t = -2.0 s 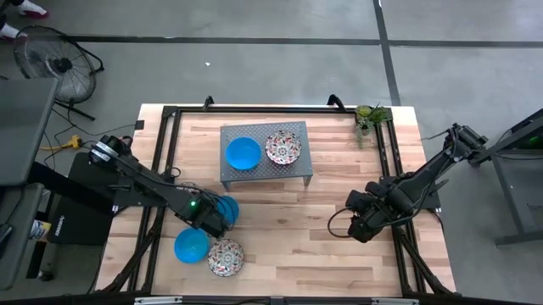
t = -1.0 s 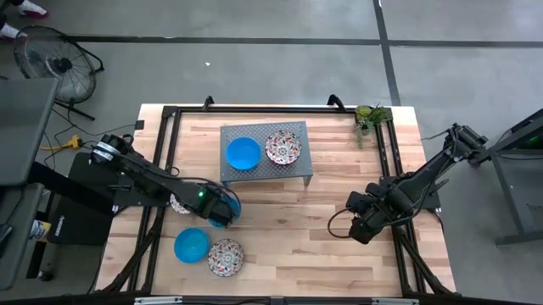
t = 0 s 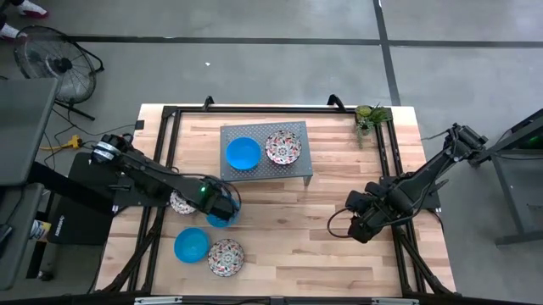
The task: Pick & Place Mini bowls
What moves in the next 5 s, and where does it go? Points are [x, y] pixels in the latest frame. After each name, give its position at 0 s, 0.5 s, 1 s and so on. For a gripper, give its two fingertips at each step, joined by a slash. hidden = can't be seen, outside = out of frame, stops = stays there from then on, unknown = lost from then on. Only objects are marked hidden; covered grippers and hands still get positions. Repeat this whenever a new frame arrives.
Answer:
blue bowl: [221, 212] [221, 212] [221, 212] [221, 212] [222, 214] [223, 221] [224, 227] [224, 225] [225, 214] [236, 188] [243, 167]
robot's left gripper: [205, 201]/[212, 204] [211, 192]/[217, 197] [211, 194]/[214, 201] [204, 208]/[207, 215] [204, 213]/[210, 218] [209, 217]/[214, 222] [212, 221]/[213, 221] [216, 209]/[216, 209] [215, 198]/[216, 198] [234, 173]/[234, 173] [235, 150]/[235, 150]

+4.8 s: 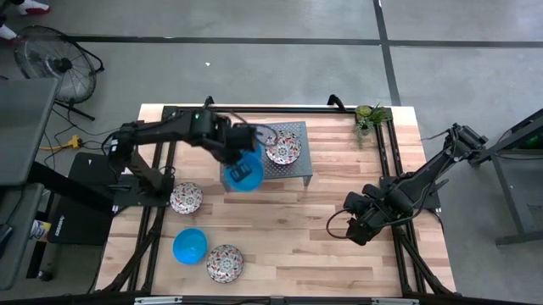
blue bowl: [243, 172] [243, 161] [242, 149] [243, 147] [245, 150] stops
robot's left gripper: [236, 158]/[236, 158] [233, 141]/[233, 141] [232, 134]/[232, 134] [235, 137]/[235, 137] [238, 141]/[238, 141] [236, 138]/[238, 140] [239, 132]/[242, 139] [242, 115]/[244, 123] [244, 118]/[244, 118] [274, 134]/[274, 134] [269, 141]/[269, 141]

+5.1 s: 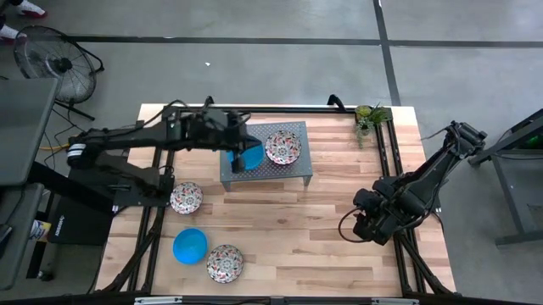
robot's left gripper: [261, 142]/[261, 142] [245, 143]/[245, 143] [241, 138]/[241, 138] [241, 135]/[241, 135] [232, 138]/[232, 138] [226, 169]/[226, 169] [218, 211]/[218, 211] [201, 245]/[201, 245] [183, 242]/[184, 244] [176, 226]/[181, 233] [176, 227]/[181, 235]

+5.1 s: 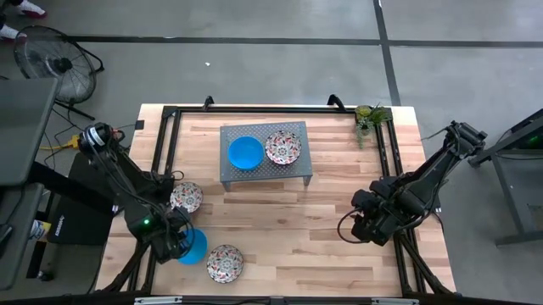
blue bowl: [190, 246] [190, 246] [188, 247] [186, 251] [194, 232] [207, 198] [220, 164] [232, 143] [241, 145] [240, 149] [238, 151]
robot's left gripper: [177, 229]/[182, 237] [177, 230]/[183, 238] [178, 234]/[179, 235] [180, 240]/[180, 240] [180, 232]/[180, 232] [201, 191]/[201, 191] [206, 150]/[206, 150] [222, 133]/[222, 133] [232, 134]/[232, 134] [227, 142]/[227, 142] [226, 141]/[226, 141]

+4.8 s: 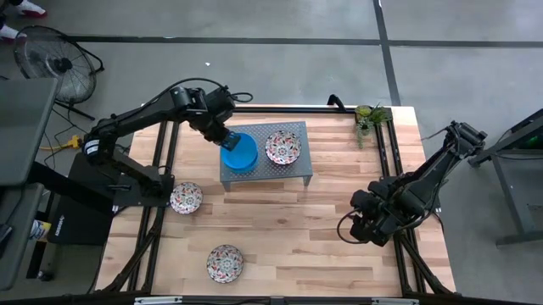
robot's left gripper: [227, 142]/[227, 142] [224, 139]/[227, 141] [224, 132]/[230, 137] [214, 144]/[217, 152] [198, 175]/[201, 183] [176, 178]/[182, 185] [179, 179]/[184, 186] [182, 178]/[187, 185] [186, 174]/[189, 181] [186, 178]/[187, 186] [186, 181]/[186, 186]

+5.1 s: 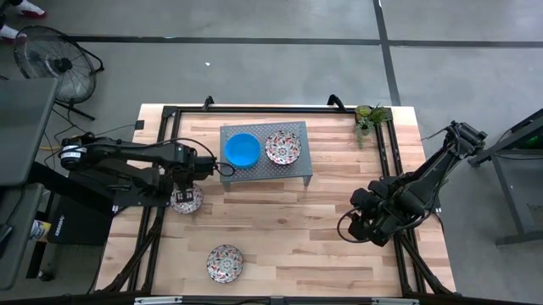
floral patterned bowl: [187, 198] [187, 202] [190, 204] [193, 208] [196, 210] [196, 214] [195, 218] [207, 223] [231, 222] [254, 218] [267, 216]
robot's left gripper: [186, 182]/[186, 185] [186, 187]/[186, 188] [188, 188]/[188, 188] [190, 192]/[190, 192] [195, 195]/[195, 195] [194, 197]/[194, 197] [194, 202]/[194, 202] [202, 208]/[202, 208] [225, 208]/[225, 208] [246, 211]/[246, 211] [268, 203]/[268, 203]
robot's right gripper: [347, 214]/[351, 204] [347, 214]/[351, 204] [347, 214]/[351, 204] [347, 214]/[351, 204] [347, 214]/[351, 204] [347, 214]/[351, 204] [347, 214]/[352, 204] [348, 215]/[352, 206] [345, 220]/[348, 210] [337, 238]/[336, 226] [313, 224]/[314, 213]

